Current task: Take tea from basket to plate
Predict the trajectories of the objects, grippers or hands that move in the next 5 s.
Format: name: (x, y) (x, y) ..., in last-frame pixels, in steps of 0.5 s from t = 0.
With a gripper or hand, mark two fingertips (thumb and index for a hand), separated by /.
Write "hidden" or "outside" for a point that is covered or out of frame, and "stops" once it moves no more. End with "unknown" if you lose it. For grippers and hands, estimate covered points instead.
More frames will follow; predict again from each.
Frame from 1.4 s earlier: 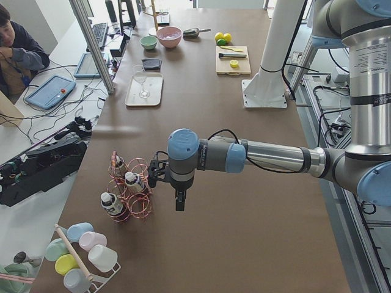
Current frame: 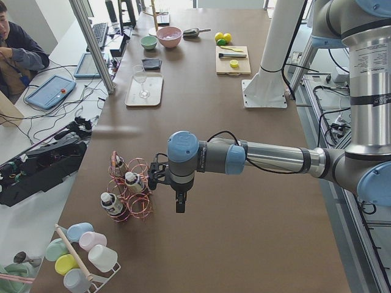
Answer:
robot's left gripper: (181, 209)/(182, 186) (180, 209)/(182, 186) (180, 209)/(182, 187) (179, 208)/(181, 186) (167, 200)/(176, 180) (142, 180)/(160, 166) (114, 164)/(138, 157) (93, 160)/(117, 154) (95, 163)/(119, 159) (103, 163)/(126, 158) (106, 164)/(128, 159)

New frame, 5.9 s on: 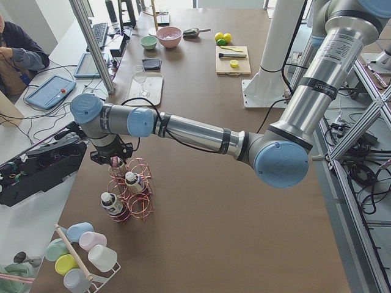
copper wire basket: (130, 187) (135, 172) (139, 157) (147, 138) (161, 110) (175, 94) (188, 88) (200, 82) stops
tea bottle with white cap: (120, 168) (123, 155) (126, 141) (134, 123) (151, 96) (166, 81) (180, 76) (192, 71) stops
tea bottle with white cap: (136, 185) (141, 170) (146, 156) (154, 137) (168, 110) (182, 95) (195, 88) (205, 82) stops
tea bottle with white cap: (114, 206) (119, 191) (124, 175) (133, 154) (148, 124) (162, 106) (177, 99) (189, 93) stops
human hand: (2, 49)/(1, 54) (2, 49)/(1, 54) (2, 49)/(1, 54) (2, 52)/(0, 57) (1, 57)/(0, 63) (3, 67)/(2, 73) (6, 80)/(7, 86) (9, 91)/(11, 97) (9, 90)/(12, 97) (10, 89)/(13, 96) outside
robot's left gripper: (112, 166)/(128, 162) (118, 159)/(123, 157) (121, 137)/(127, 135) (131, 105)/(137, 104) (150, 78)/(155, 78) (166, 60)/(171, 60) (182, 53)/(187, 53) (192, 55)/(196, 55) (196, 56)/(200, 56) stops
robot's right gripper: outside outside outside outside outside (188, 3)/outside (185, 9)/(182, 4) (183, 17)/(177, 14) (182, 22)/(174, 19) (182, 37)/(173, 33) (186, 45)/(177, 41)

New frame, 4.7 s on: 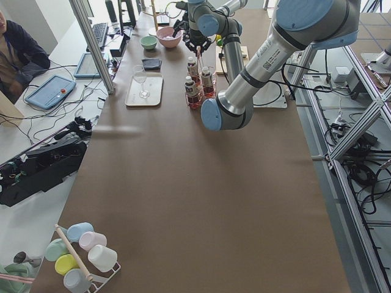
copper wire basket: (200, 82) (200, 82) (200, 82) (200, 82) (200, 82) (200, 82) (200, 82) (200, 82) (200, 82) (198, 80) (191, 79)
tea bottle with white cap: (194, 71) (194, 71) (194, 71) (194, 71) (193, 70) (192, 70) (191, 67) (185, 56) (180, 45) (155, 37) (142, 46)
tea bottle with white cap: (207, 82) (207, 82) (207, 82) (207, 82) (207, 82) (207, 82) (206, 82) (206, 82) (206, 82) (204, 80) (197, 80)
tea bottle with white cap: (191, 92) (191, 92) (191, 92) (191, 92) (191, 92) (192, 92) (192, 92) (192, 92) (191, 92) (189, 91) (182, 91)
robot's left gripper: (197, 56)/(201, 56) (197, 56)/(201, 56) (197, 56)/(201, 56) (197, 56)/(201, 56) (197, 56)/(200, 56) (196, 56)/(200, 56) (197, 56)/(200, 56) (196, 57)/(200, 56) (196, 57)/(200, 56) (195, 55)/(199, 55) (188, 53)/(192, 53)
robot's right gripper: (184, 41)/(174, 37) (190, 49)/(180, 45) (197, 55)/(187, 51) (199, 60)/(190, 55) (196, 61)/(186, 55) (191, 63)/(186, 60) (187, 56)/(184, 54) (180, 41)/(177, 39) (168, 24)/(165, 22) (149, 18)/(146, 16) (131, 31)/(129, 29)

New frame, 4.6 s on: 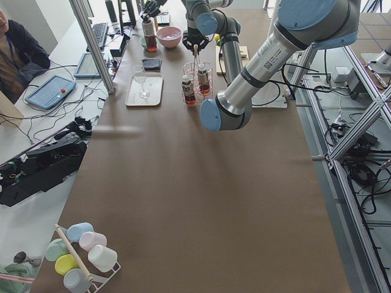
copper wire basket: (197, 79) (189, 79) (172, 90) (151, 108) (140, 140) (129, 172) (121, 181) (121, 184) (121, 187) stops
tea bottle with white cap: (149, 35) (140, 49) hidden hidden hidden (142, 70) stops
tea bottle with white cap: (203, 80) (196, 79) (179, 90) (158, 108) (147, 138) (136, 168) (127, 178) (127, 181) stops
tea bottle with white cap: (188, 90) (180, 91) (161, 103) (138, 121) (124, 154) (111, 186) (102, 199) (101, 201) stops
human hand: outside outside outside outside outside outside outside outside (12, 90)/(15, 96) (9, 88)/(12, 95) (6, 83)/(7, 89)
robot's left gripper: (194, 55)/(198, 55) (185, 53)/(189, 53) (164, 61)/(169, 61) (136, 80)/(141, 81) (113, 109)/(118, 110) (106, 145)/(112, 145) (101, 162)/(107, 162) (99, 168)/(105, 168) (101, 170)/(106, 170) (100, 169)/(106, 169) (100, 166)/(106, 166)
robot's right gripper: (144, 20)/(142, 17) (131, 35)/(129, 32) (135, 48)/(133, 45) (137, 53)/(136, 51) (139, 57)/(137, 54) (138, 58)/(136, 54) (141, 58)/(136, 51) (143, 52)/(137, 45) (153, 40)/(148, 34) (166, 25)/(165, 18) (182, 16)/(182, 9)

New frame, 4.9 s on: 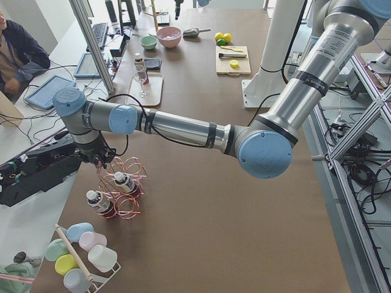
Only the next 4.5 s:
human hand: (6, 86)/(8, 93) (5, 74)/(5, 80) (3, 62)/(2, 67) (2, 51)/(0, 56) stops
robot's left gripper: (100, 167)/(106, 167) (100, 166)/(107, 166) (92, 163)/(114, 163) (100, 168)/(125, 165) (135, 198)/(153, 181) (162, 216)/(169, 193) (168, 220)/(174, 197) (170, 221)/(175, 198) (172, 223)/(177, 200) (174, 224)/(179, 201)
robot's right gripper: (177, 19)/(176, 11) (192, 8)/(192, 2) (197, 4)/outside (197, 4)/outside (198, 4)/outside (198, 4)/outside (198, 4)/outside stops

